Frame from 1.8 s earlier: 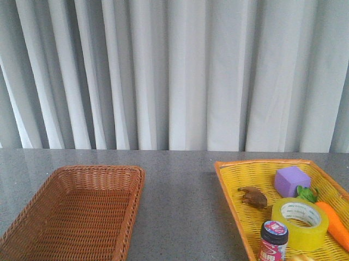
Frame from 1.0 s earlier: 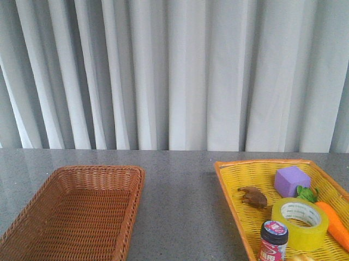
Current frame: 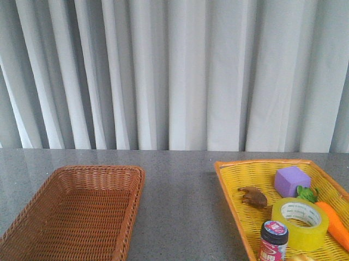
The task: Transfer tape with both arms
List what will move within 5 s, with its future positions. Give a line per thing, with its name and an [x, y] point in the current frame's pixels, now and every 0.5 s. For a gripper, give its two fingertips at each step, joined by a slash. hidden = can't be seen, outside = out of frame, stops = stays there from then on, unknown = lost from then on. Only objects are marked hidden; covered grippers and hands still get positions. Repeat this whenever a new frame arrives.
yellow tape roll: [300, 224] [300, 224] [300, 224] [300, 224] [300, 224] [300, 224] [300, 224] [300, 222] [281, 200] [234, 151] [206, 192]
robot's right gripper: outside outside outside [340, 151]/outside [340, 166]/outside [316, 205]/[340, 206] [314, 223]/[336, 223] [317, 224]/[327, 224] [322, 181]/[332, 181] [251, 130]/[257, 131] [189, 213]/[195, 210]

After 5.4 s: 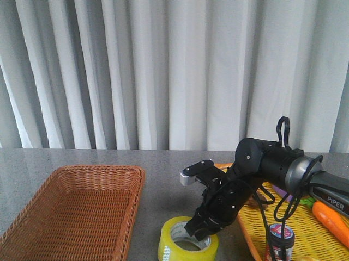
yellow tape roll: [189, 243] [187, 243] [188, 243] [188, 243] [188, 243] [188, 243] [188, 243] [188, 243] [188, 243] [187, 244] [156, 227]
robot's left gripper: outside outside outside outside outside [50, 188]/[63, 195] [147, 165]/[162, 176] [169, 207]/[181, 220] [170, 220]/[181, 233] [171, 227]/[182, 239] [174, 226]/[180, 232]
robot's right gripper: [198, 234]/[204, 230] [193, 233]/[205, 225] [201, 134]/[216, 128] [328, 65]/[329, 64] outside outside stops

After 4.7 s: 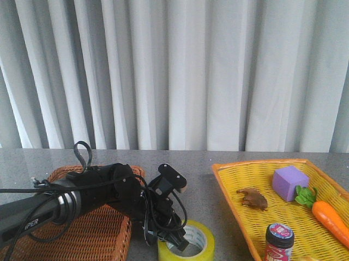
yellow tape roll: [186, 245] [133, 214] [80, 183] [66, 219] [70, 232] [70, 235] stops
robot's left gripper: [176, 229]/[181, 235] [168, 197]/[174, 203] [72, 158]/[78, 162] [52, 201]/[59, 205] [57, 215]/[64, 219] [53, 206]/[65, 213] [28, 171]/[36, 174] outside outside outside outside

